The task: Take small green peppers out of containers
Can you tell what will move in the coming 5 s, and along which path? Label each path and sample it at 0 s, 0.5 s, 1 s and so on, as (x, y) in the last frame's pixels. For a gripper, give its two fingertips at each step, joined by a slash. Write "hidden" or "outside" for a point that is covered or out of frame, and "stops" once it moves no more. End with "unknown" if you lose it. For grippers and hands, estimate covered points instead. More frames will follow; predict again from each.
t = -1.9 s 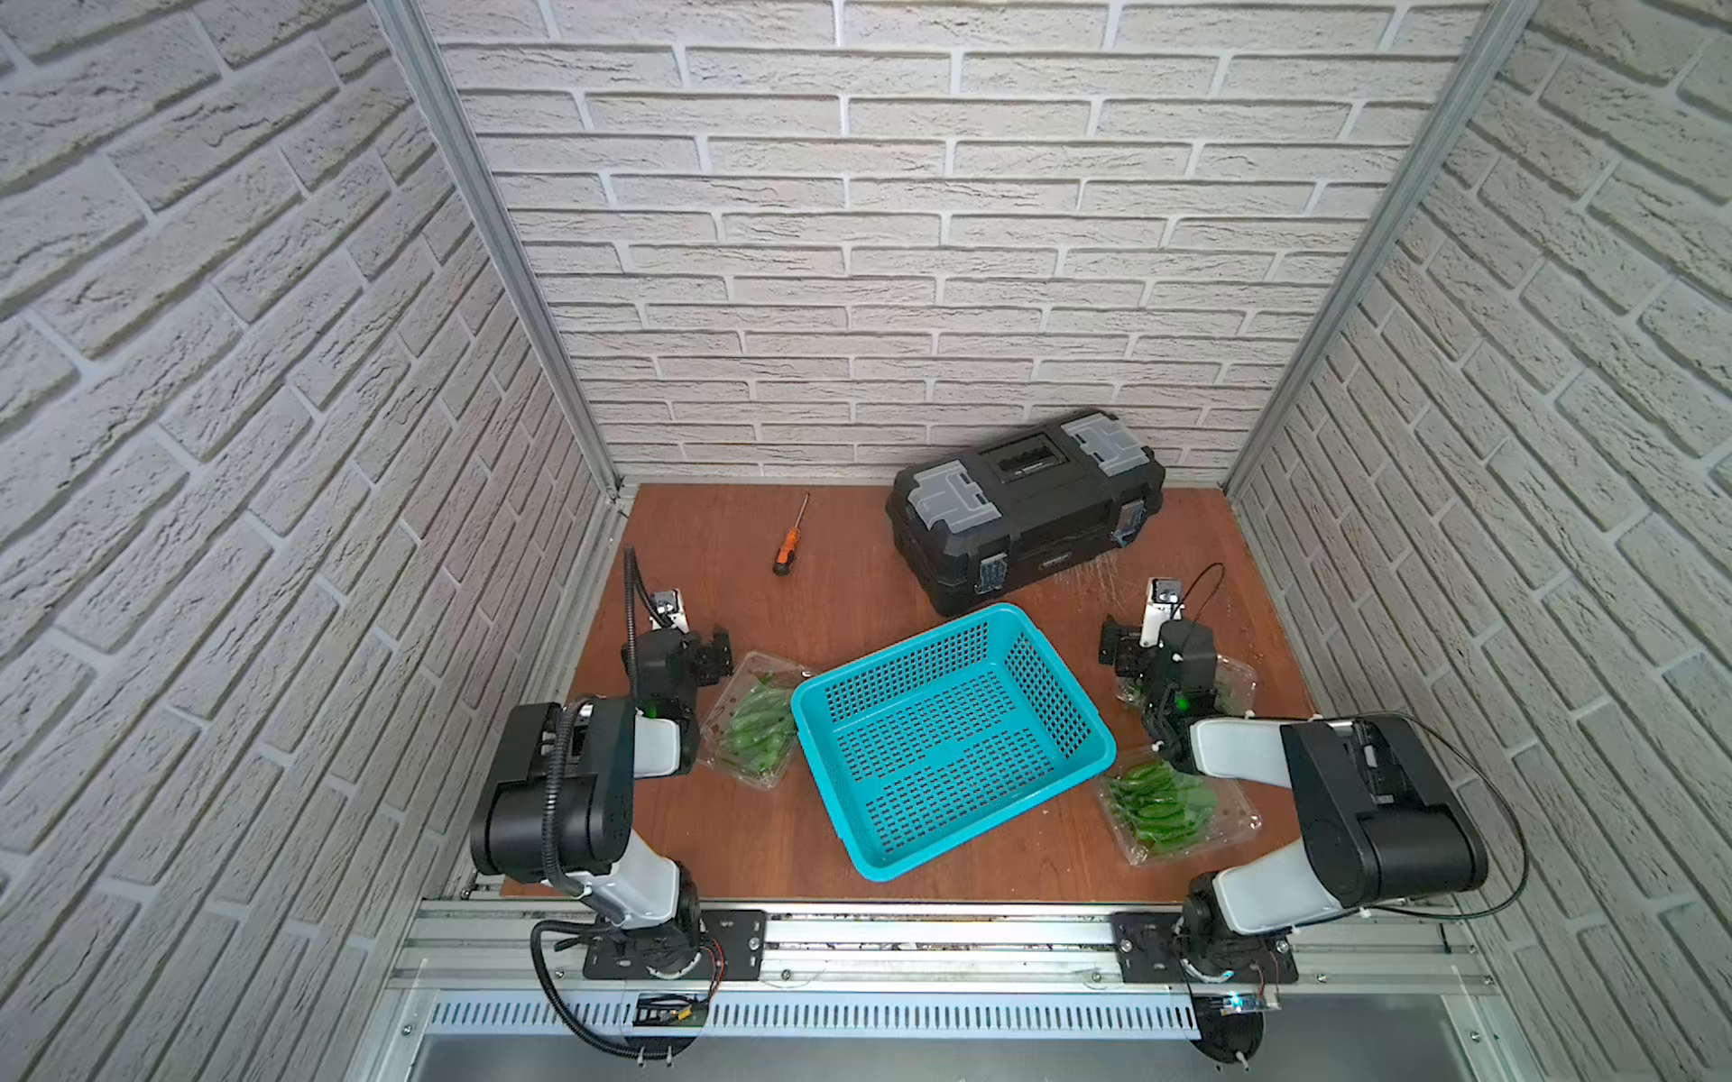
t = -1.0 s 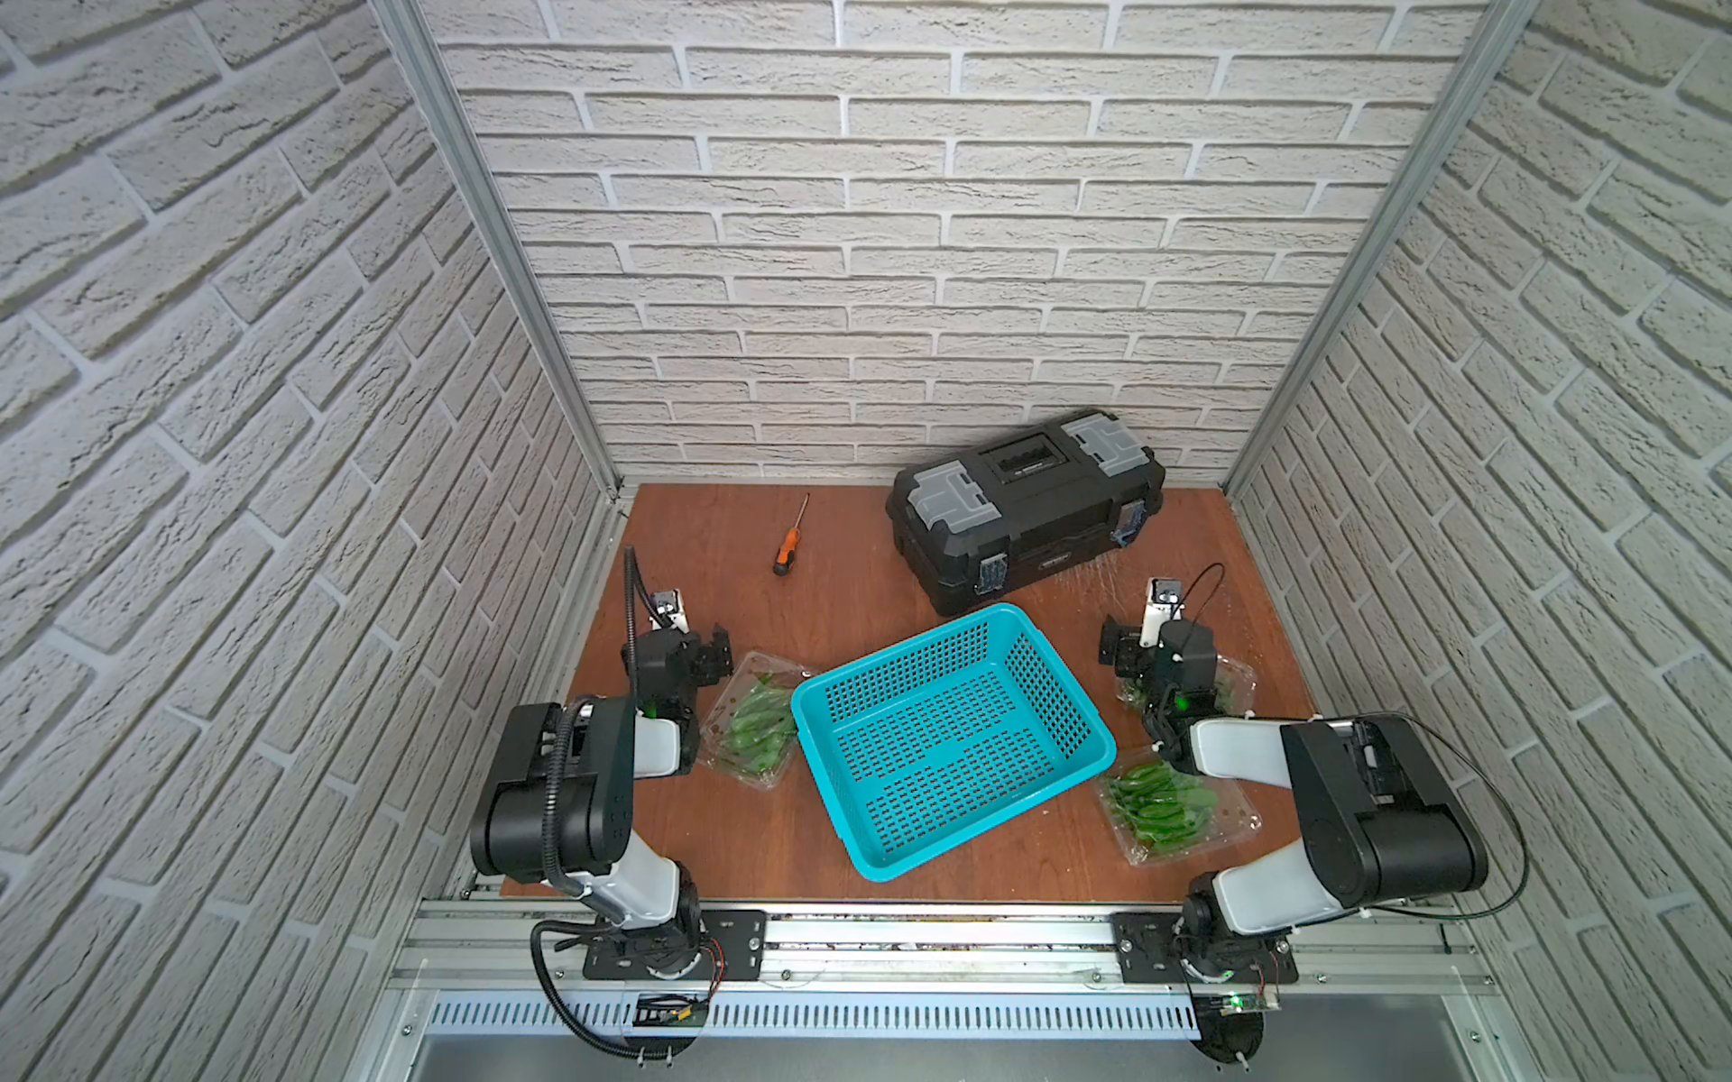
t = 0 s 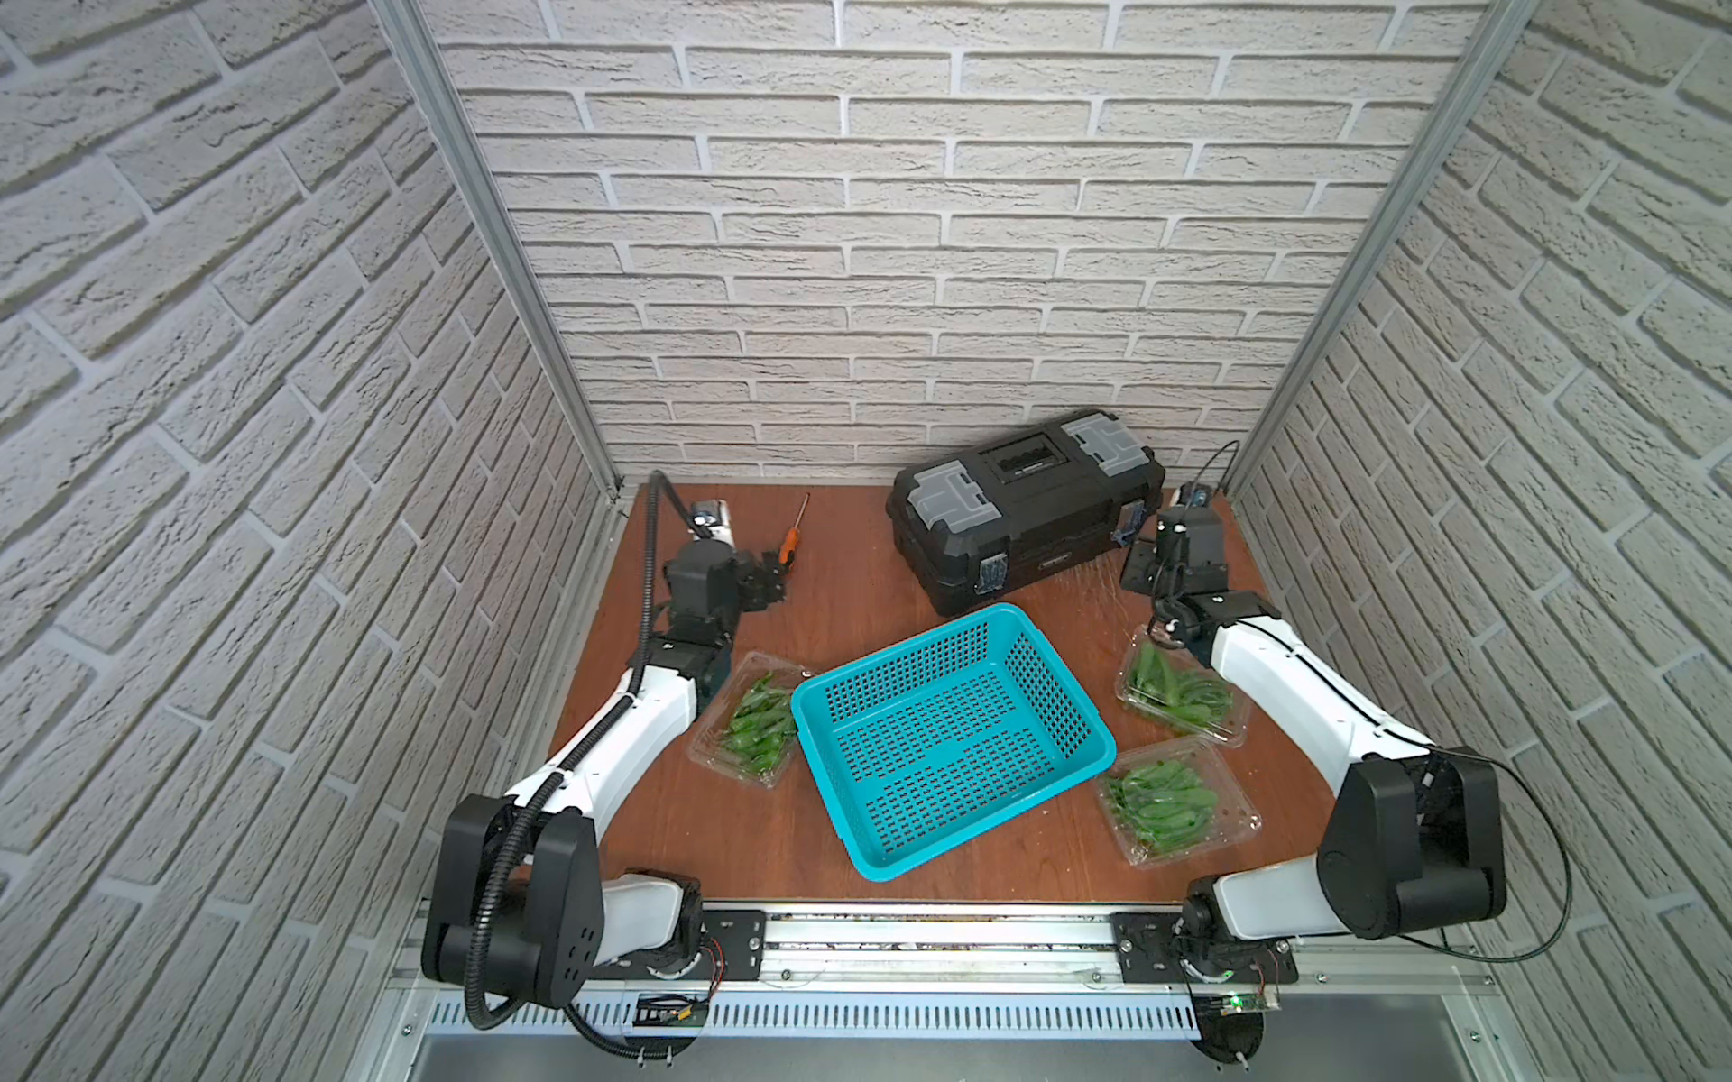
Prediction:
teal plastic basket: (953, 738) (953, 738) (953, 738) (945, 705) (934, 660) (923, 614) (932, 614) stops
small green pepper: (758, 725) (758, 725) (758, 725) (753, 722) (746, 718) (739, 714) (736, 720) stops
robot's left gripper: (706, 563)/(771, 551) (753, 639)/(816, 629) (765, 645)/(827, 636) (716, 647)/(775, 616) (709, 647)/(768, 613) (717, 661)/(778, 631) (711, 694)/(777, 671) (721, 708)/(787, 694) (737, 699)/(777, 693) (756, 687)/(761, 687) (763, 692)/(763, 692)
robot's right gripper: (1130, 546)/(1165, 555) (999, 602)/(1032, 599) (981, 639)/(1012, 629) (892, 699)/(916, 685) (901, 623)/(927, 618) (939, 566)/(965, 566) (942, 564)/(971, 562) (936, 580)/(964, 576) (936, 583)/(964, 579) (917, 604)/(944, 598) (895, 619)/(922, 610)

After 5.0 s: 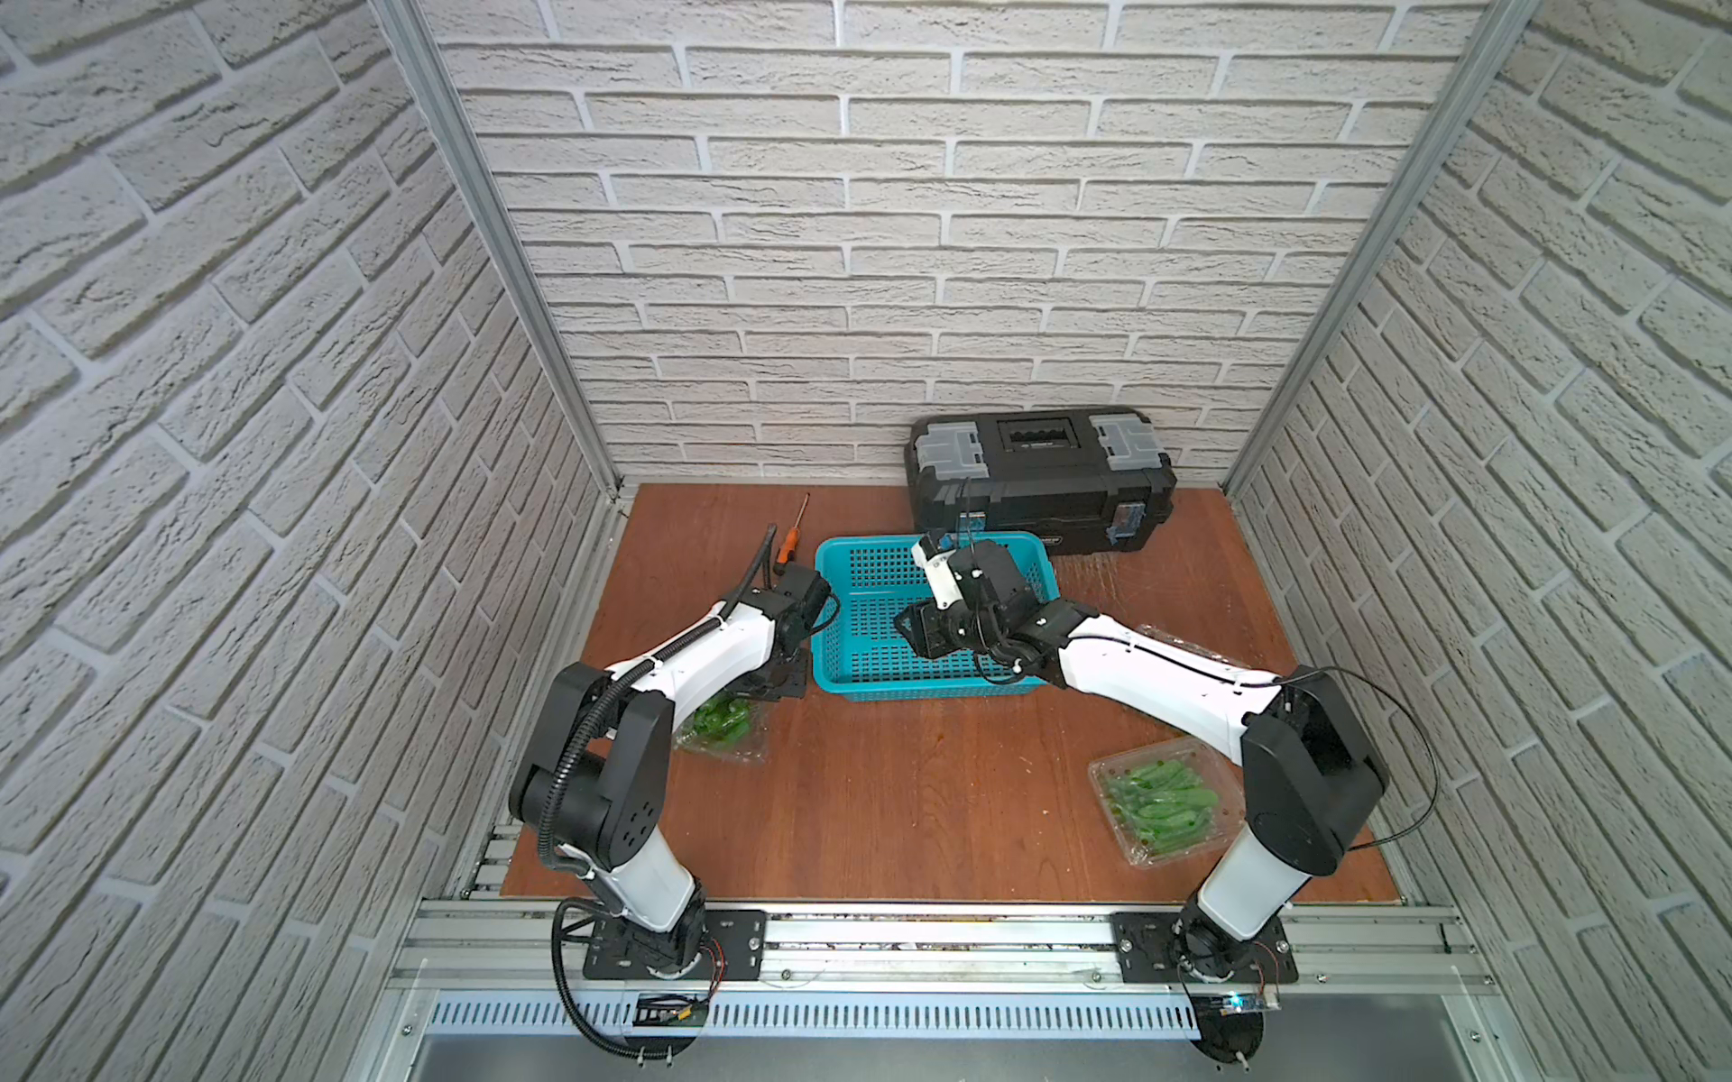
clear clamshell container of peppers: (723, 711) (737, 705) (744, 711) (746, 714) (749, 716) (750, 717) (747, 716) (742, 709) (749, 705) (757, 704) (745, 710)
small green pepper: (723, 717) (739, 711) (750, 720) (752, 721) (754, 722) (755, 722) (752, 721) (744, 715) (751, 711) (760, 709) (745, 717)
robot's left gripper: (763, 692)/(763, 692) (768, 671)/(768, 671) (769, 676)/(769, 676) (757, 682)/(757, 682) (759, 677)/(759, 677) (757, 675)/(757, 675) (750, 673)/(750, 673) (737, 665)/(737, 665) (756, 660)/(756, 660) stops
robot's right gripper: (895, 619)/(922, 610) (876, 651)/(900, 637) (817, 692)/(840, 666) (776, 701)/(798, 673) (769, 679)/(791, 657) (772, 665)/(796, 647) (773, 658)/(797, 641) (777, 659)/(802, 642) (783, 653)/(807, 635) (782, 652)/(806, 634) (768, 654)/(791, 635)

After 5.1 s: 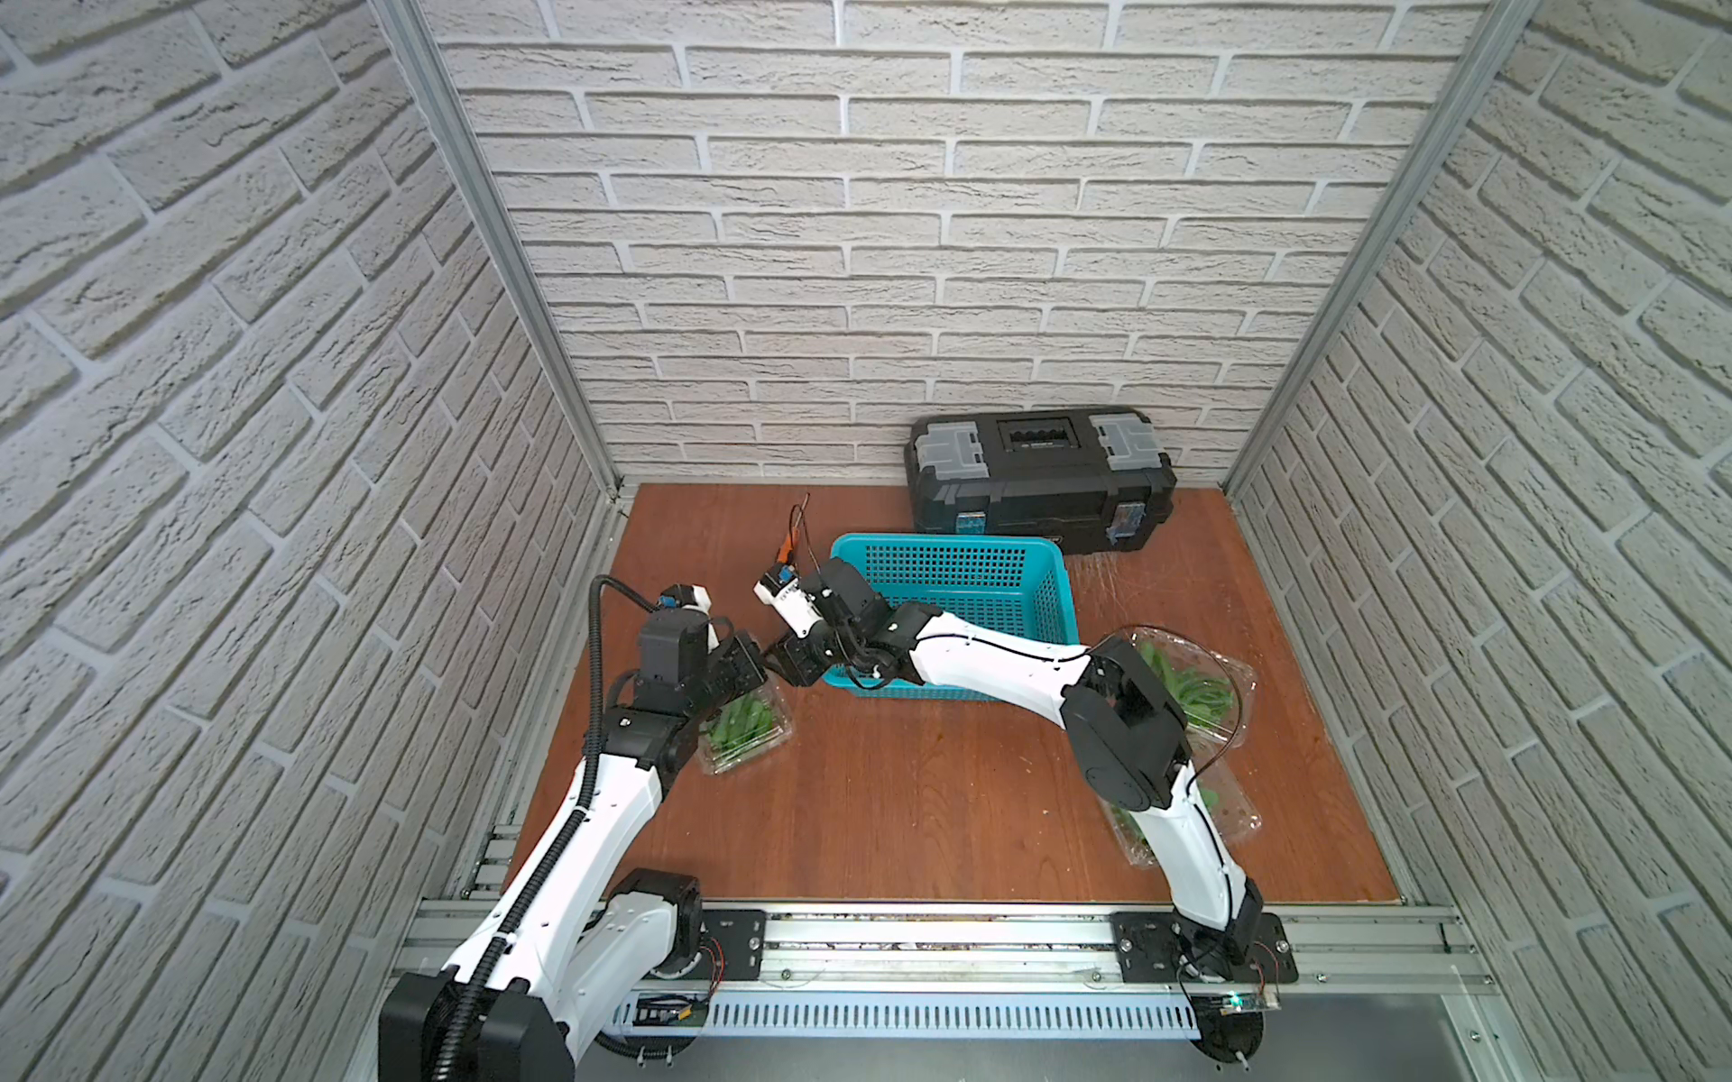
teal plastic basket: (950, 614) (950, 614) (947, 614) (936, 614) (910, 612) (876, 609) (874, 609) (874, 609) (828, 595) (782, 576) (782, 576)
orange-handled screwdriver: (790, 538) (790, 538) (790, 538) (790, 538) (871, 554) (1006, 580) (1015, 582) hidden hidden hidden hidden
robot's left gripper: (756, 649)/(756, 649) (690, 685)/(701, 672) (681, 724)/(704, 692) (685, 728)/(710, 696) (683, 730)/(709, 697) (681, 733)/(709, 698) (676, 737)/(705, 701) (673, 736)/(703, 701) (678, 737)/(710, 701) (680, 735)/(714, 699) (638, 730)/(676, 681)
robot's right gripper: (766, 655)/(788, 636) (765, 657)/(786, 639) (863, 631)/(889, 623) (834, 623)/(860, 613) (796, 615)/(820, 605) (787, 620)/(807, 606) (896, 672)/(923, 656) (990, 628)/(1025, 628) (915, 615)/(944, 616) (876, 590)/(909, 587) (848, 653)/(880, 633)

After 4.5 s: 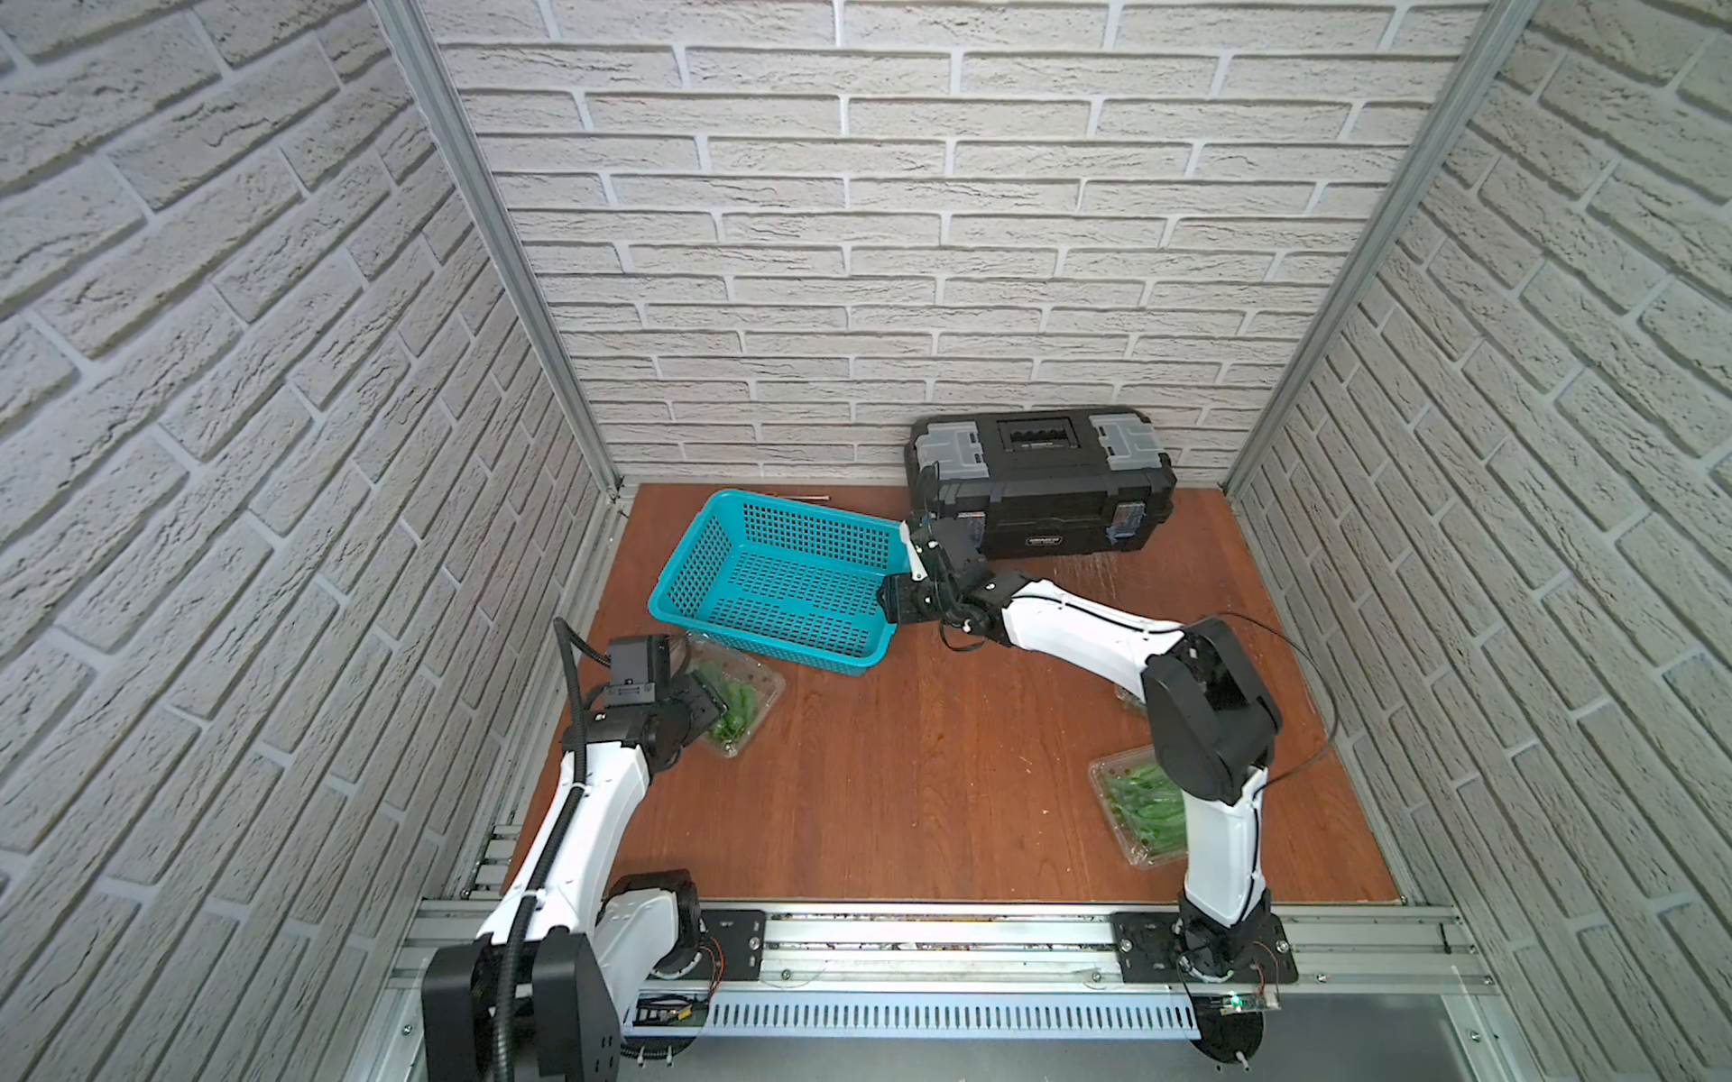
teal plastic basket: (782, 576) (782, 576) (782, 576) (788, 570) (788, 557) (782, 545) (785, 522) stops
clear clamshell container of peppers: (725, 695) (721, 695) (717, 695) (749, 686) (820, 709) (860, 724) (889, 716) (904, 699) (913, 710) stops
small green pepper: (723, 706) (719, 703) (714, 701) (749, 689) (817, 711) (859, 732) (884, 716) (901, 702) (909, 714) stops
robot's left gripper: (678, 733)/(712, 697) (635, 730)/(673, 681) (631, 706)/(664, 658) (694, 689)/(732, 653) (762, 702)/(807, 678) (809, 714)/(855, 701) (858, 662)/(901, 654) (869, 649)/(917, 643) (848, 674)/(899, 669) (842, 721)/(894, 712) (869, 672)/(918, 662)
robot's right gripper: (877, 594)/(910, 589) (848, 654)/(880, 634) (857, 657)/(888, 636) (859, 670)/(889, 647) (872, 652)/(904, 636) (865, 634)/(893, 627) (907, 669)/(931, 664) (924, 666)/(940, 665) (944, 645)/(959, 646) (949, 655)/(965, 657) (944, 684)/(960, 685)

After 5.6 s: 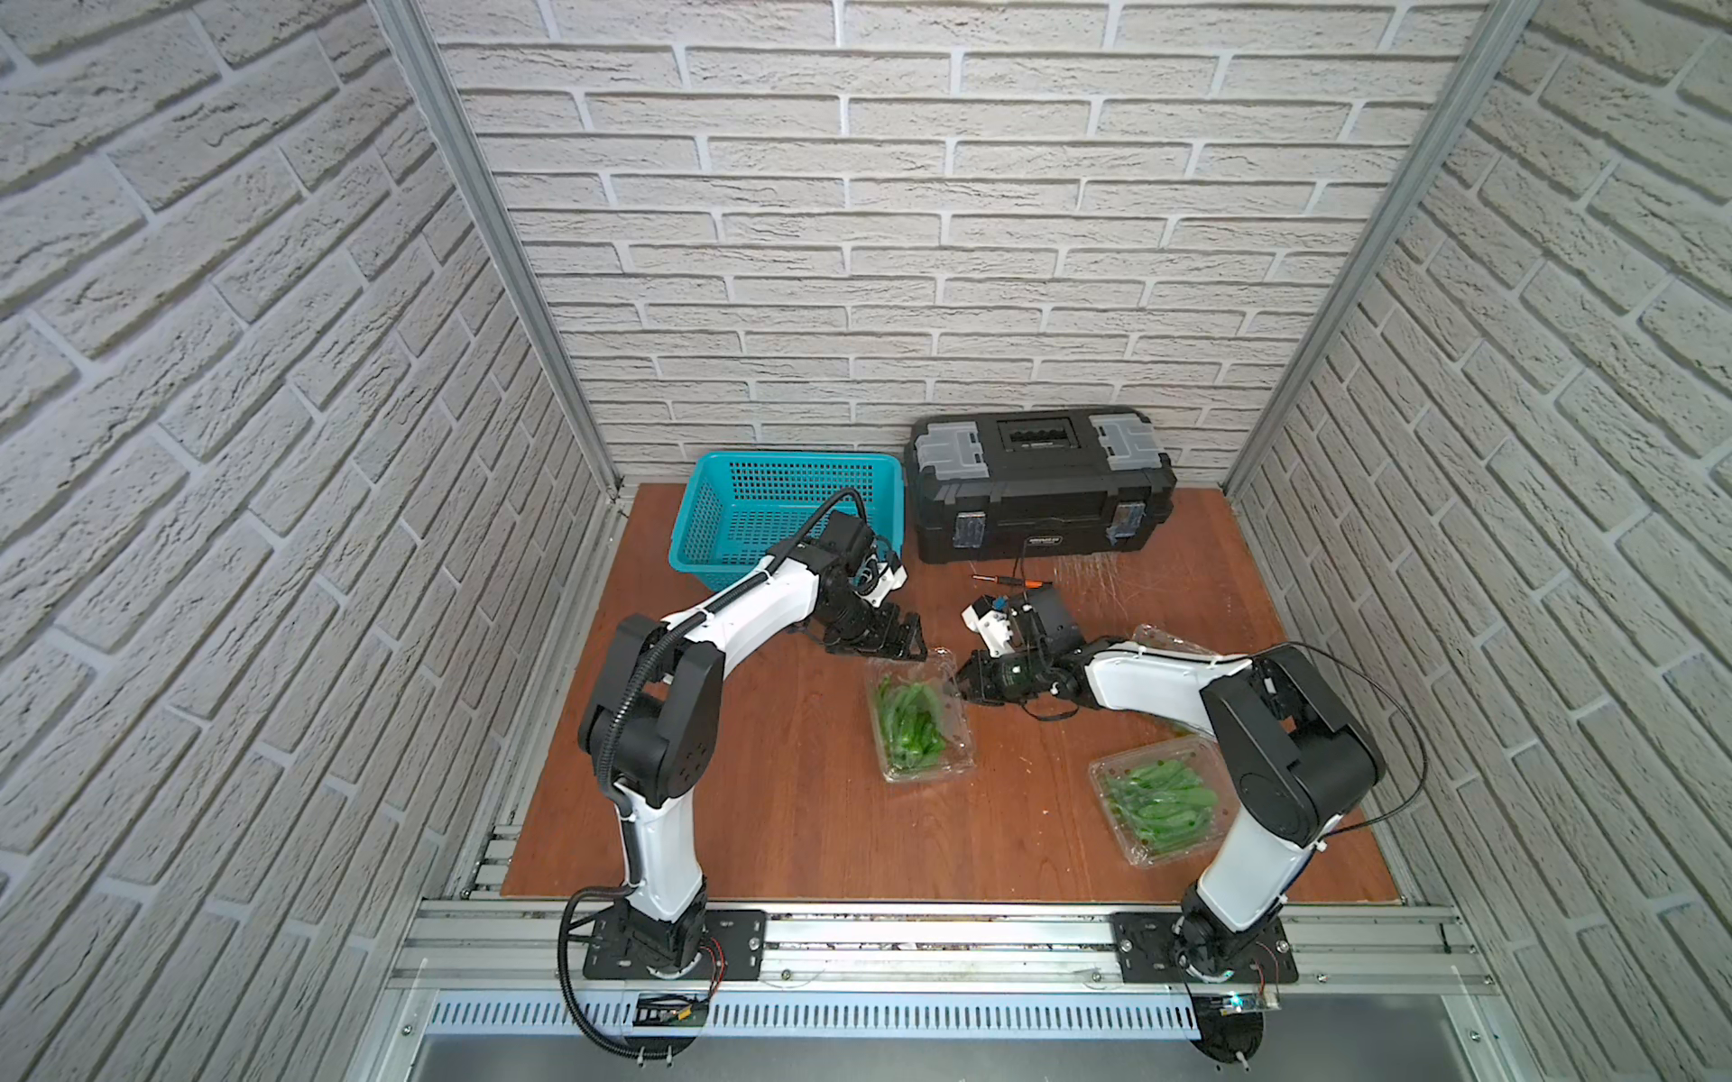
clear clamshell container of peppers: (917, 717) (917, 717) (917, 717) (923, 721) (931, 726) (939, 725) (952, 711) (930, 714) (924, 736) stops
small green pepper: (912, 722) (912, 722) (912, 722) (917, 725) (925, 728) (934, 726) (953, 714) stops
robot's left gripper: (877, 657)/(927, 655) (898, 635)/(942, 643) (926, 642)/(955, 648) (940, 655)/(957, 658) (949, 662)/(949, 662) (936, 663)/(936, 663) (897, 652)/(916, 659) (810, 600)/(839, 596) (807, 655)/(857, 671) (801, 675)/(849, 697) (777, 670)/(830, 679)
robot's right gripper: (944, 687)/(944, 687) (943, 680)/(943, 680) (944, 680)/(944, 680) (945, 681)/(945, 681) (948, 682)/(948, 682) (960, 672)/(961, 672) (972, 659)/(983, 658) (979, 625)/(995, 622) (946, 688)/(962, 682) (950, 702)/(964, 698) (947, 708)/(960, 704)

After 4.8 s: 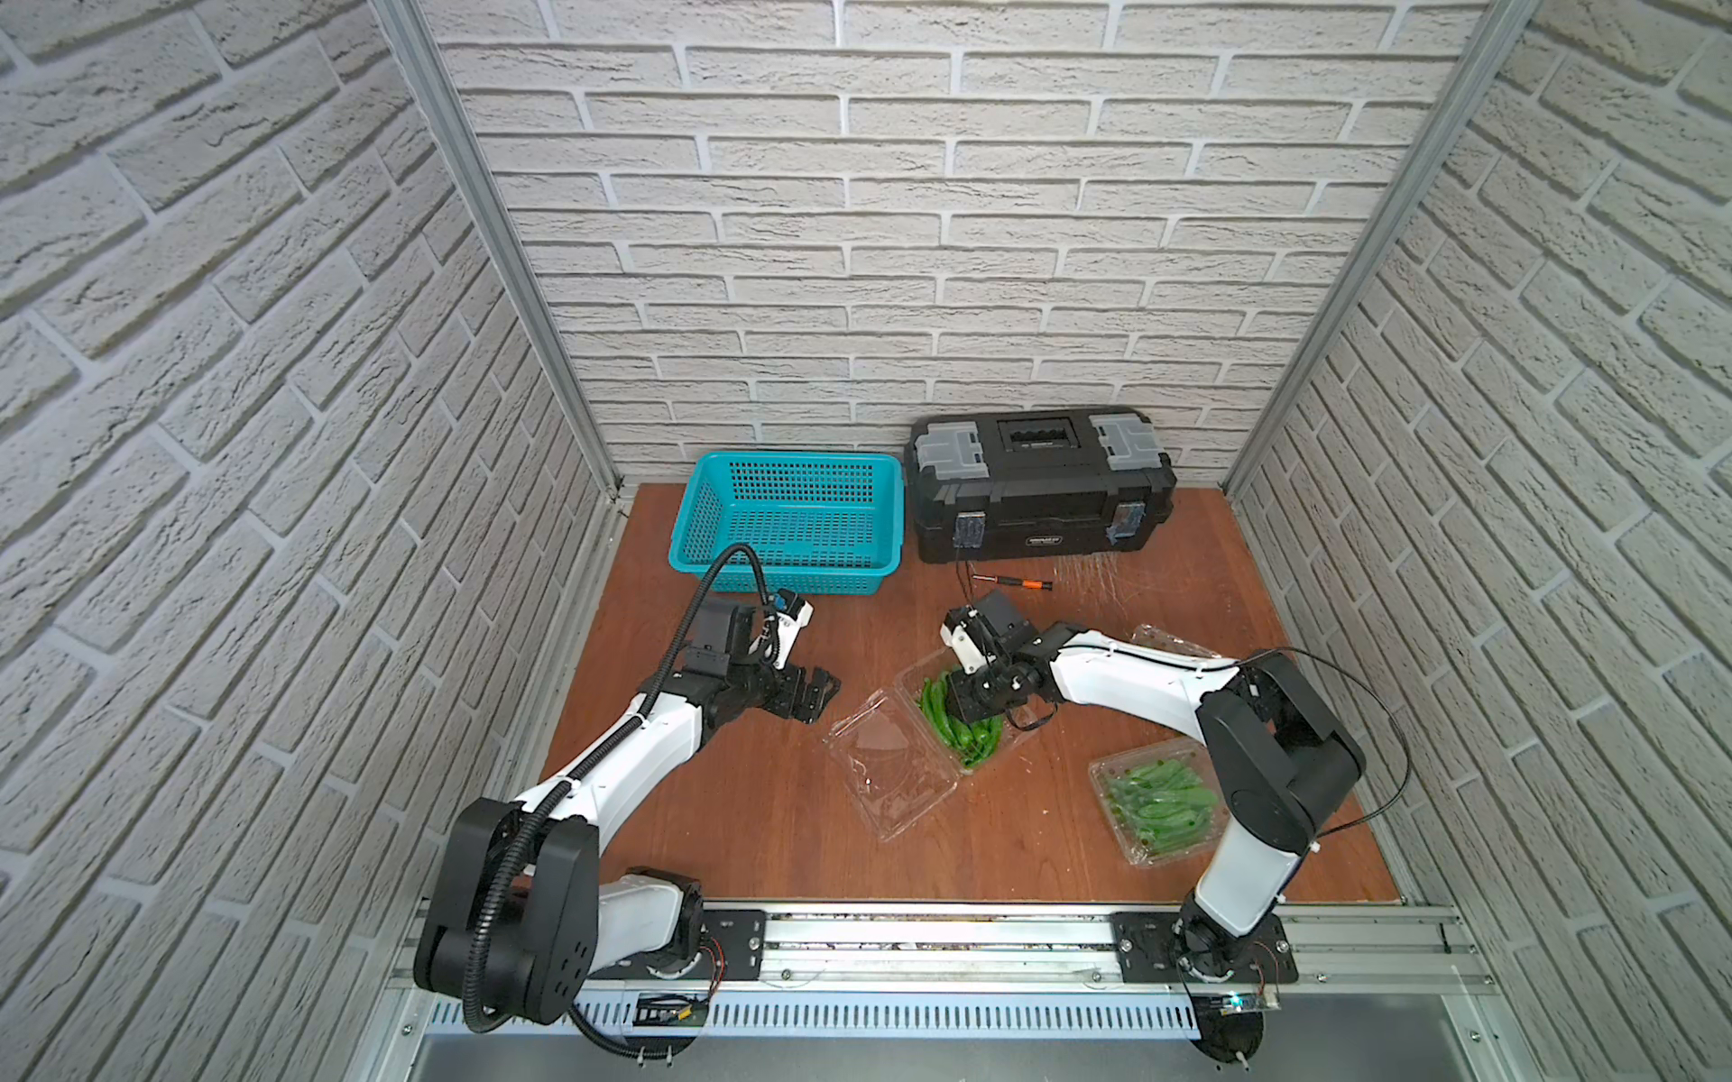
small green pepper: (958, 714) (961, 709) (958, 671) (885, 546) (825, 551) (828, 573) (828, 573) (828, 573) (828, 573) (828, 573) (847, 579)
robot's left gripper: (785, 669)/(837, 682) (784, 654)/(838, 654) (826, 635)/(875, 630) (821, 648)/(868, 637) (794, 633)/(843, 617) (797, 630)/(848, 618) (928, 644)/(975, 666) (936, 662)/(982, 688) (886, 650)/(937, 664) (876, 643)/(928, 655) (834, 633)/(888, 634)
robot's right gripper: (947, 706)/(962, 701) (953, 704)/(959, 703) (949, 663)/(954, 662) (882, 532)/(887, 531) (831, 540)/(844, 539) (857, 572)/(872, 571) (984, 550)/(998, 551) (1007, 672)/(1021, 672) (976, 713)/(990, 710) (964, 718)/(977, 714) (927, 681)/(933, 679)

